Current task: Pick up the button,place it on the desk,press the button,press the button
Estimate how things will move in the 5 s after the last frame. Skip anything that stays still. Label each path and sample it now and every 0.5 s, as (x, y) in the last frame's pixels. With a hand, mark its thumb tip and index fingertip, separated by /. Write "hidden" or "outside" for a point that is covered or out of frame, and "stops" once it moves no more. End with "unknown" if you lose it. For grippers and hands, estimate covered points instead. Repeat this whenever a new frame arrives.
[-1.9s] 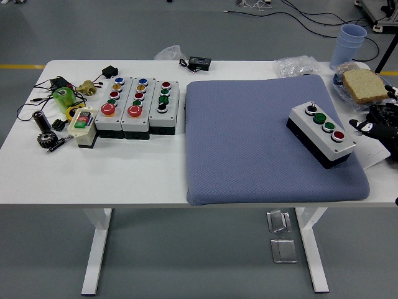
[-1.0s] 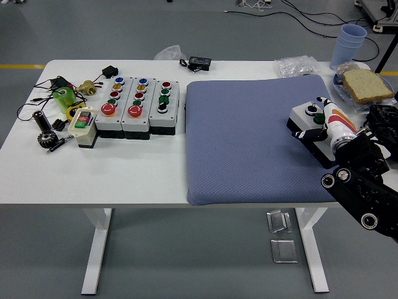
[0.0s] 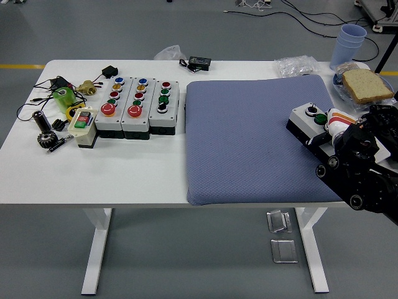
grey four-button control box: (322, 136) (317, 124) (269, 125) (244, 156) (251, 151) (257, 155) (261, 157) stops
five-fingered robot hand: (307, 144)/(326, 113) (304, 136)/(321, 100) (262, 144)/(261, 99) (243, 174)/(227, 133) (250, 169)/(236, 128) (256, 173)/(241, 133) (259, 175)/(244, 134) (262, 171)/(241, 126) (263, 164)/(244, 114) (286, 148)/(275, 114) (295, 150)/(287, 125)

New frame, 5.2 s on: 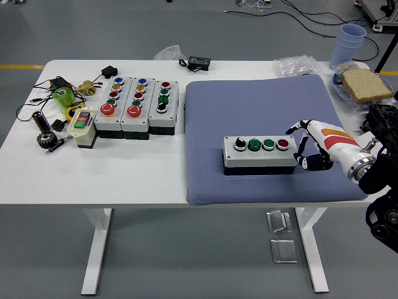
five-fingered robot hand: (295, 156)/(287, 133) (295, 159)/(287, 138) (293, 163)/(285, 142) (290, 165)/(282, 143) (285, 166)/(277, 144) (273, 164)/(264, 143) (274, 166)/(268, 143) (277, 169)/(271, 145) (294, 117)/(294, 91) (338, 94)/(344, 62) (392, 116)/(369, 91)

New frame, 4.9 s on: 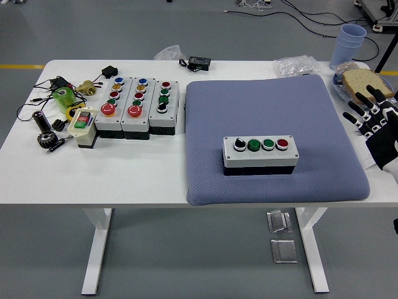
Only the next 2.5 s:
five-fingered robot hand: (391, 113)/(368, 88) (396, 127)/(374, 106) (397, 125)/(377, 103) (395, 128)/(371, 107) (392, 134)/(368, 113) (386, 140)/(364, 119)

